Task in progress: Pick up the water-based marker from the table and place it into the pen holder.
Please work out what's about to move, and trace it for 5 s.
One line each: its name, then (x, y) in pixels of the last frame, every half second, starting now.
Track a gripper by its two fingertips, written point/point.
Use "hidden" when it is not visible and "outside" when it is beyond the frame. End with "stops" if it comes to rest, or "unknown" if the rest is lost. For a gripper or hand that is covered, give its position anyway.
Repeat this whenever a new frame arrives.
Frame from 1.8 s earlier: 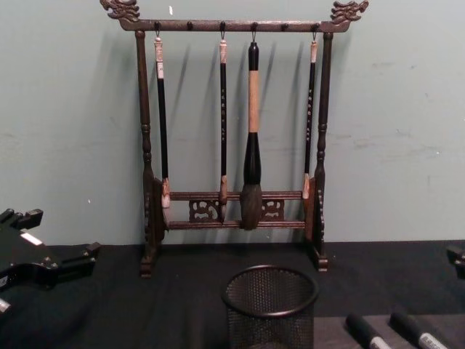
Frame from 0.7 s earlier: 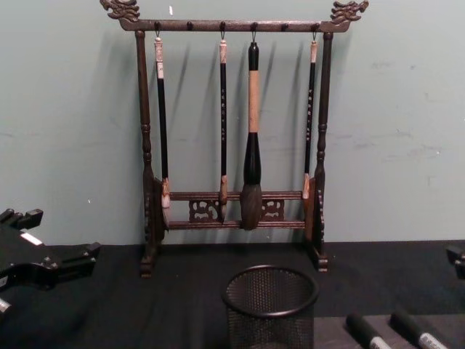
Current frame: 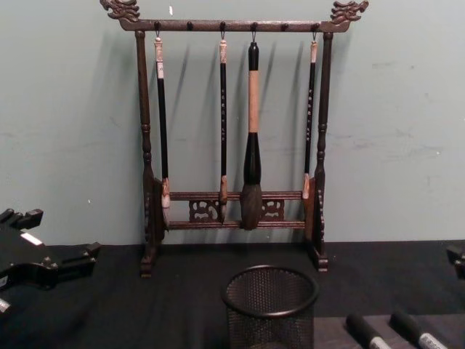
robot's right gripper: (454, 253)/outside (454, 253)/outside (454, 253)/outside (446, 264)/outside (412, 293)/(464, 274) (398, 325)/(448, 305) (403, 338)/(453, 317) (404, 343)/(454, 320) (405, 348)/(455, 326) (404, 348)/(454, 326) (411, 344)/(446, 329)

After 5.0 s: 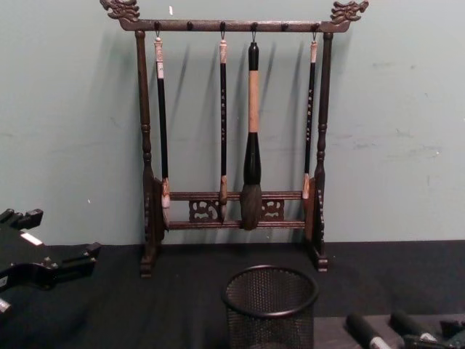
black marker with silver label: (427, 340) (428, 340) (432, 319) (437, 292) (441, 265) (421, 239) (398, 217) (359, 204) (314, 194) (278, 198) (248, 209)
robot's right gripper: (411, 344)/(446, 329) (425, 339)/(437, 334) (428, 334)/(439, 329) (429, 290)/(440, 285) (432, 260)/(444, 255) (408, 217)/(419, 211) (377, 199)/(387, 193) (342, 190)/(352, 183) (293, 177)/(303, 171) (254, 177)/(264, 170) (227, 193)/(237, 186)

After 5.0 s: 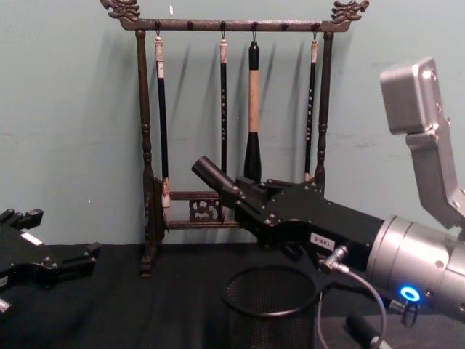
black marker with silver label: (248, 209) (251, 247) (254, 285) (272, 294) (277, 299) (270, 299) stops
robot's right gripper: (227, 193)/(237, 186) (222, 201)/(232, 194) (218, 202)/(234, 192) (204, 210)/(246, 184) (213, 205)/(259, 175) (232, 199)/(278, 169) (285, 185)/(334, 158) (341, 187)/(395, 162) (362, 217)/(417, 196) (358, 247)/(412, 230) (346, 287)/(400, 267)

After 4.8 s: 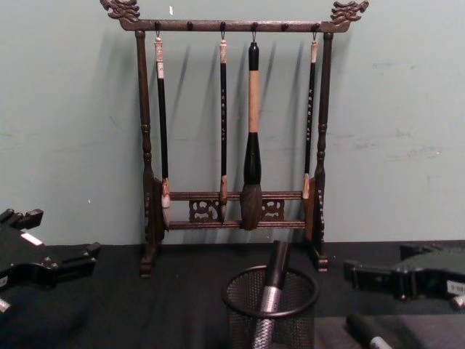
black marker with silver label: (376, 342) (376, 342) (376, 342) (376, 342) (376, 342) (376, 342) (376, 342) (376, 342) (373, 343) (371, 344) (385, 319)
robot's right gripper: (350, 270)/(404, 252) (344, 304)/(397, 283) (345, 319)/(398, 298) (345, 332)/(398, 310) outside/(400, 328) outside/(400, 333) outside/(399, 335) outside/(399, 336) outside/(387, 340) (370, 348)/(380, 344) (373, 318)/(384, 314)

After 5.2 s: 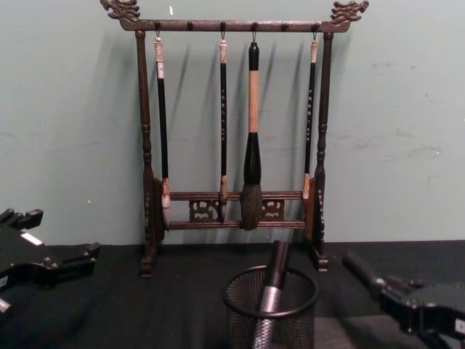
black marker with silver label: (395, 302) (390, 274) (380, 246) (354, 217) (326, 199) (297, 199) (265, 207) (252, 215) (247, 221) (244, 223) (243, 256)
robot's right gripper: (376, 294)/(387, 291) (375, 254)/(386, 250) (367, 228)/(377, 224) (350, 187)/(360, 183) (307, 183)/(317, 179) (277, 181)/(287, 177) (245, 192)/(255, 187) (232, 198)/(242, 194) (230, 204)/(240, 199) (224, 209)/(234, 205) (221, 210)/(237, 203)

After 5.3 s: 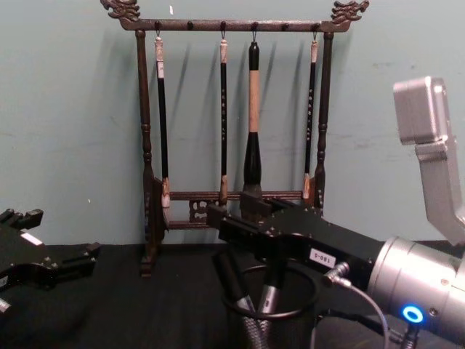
robot's right gripper: (212, 213)/(242, 200) (212, 216)/(259, 195) (246, 209)/(294, 189) (284, 206)/(333, 189) (325, 214)/(378, 200) (334, 242)/(387, 230) (334, 258)/(386, 246) (333, 264)/(386, 252) stops

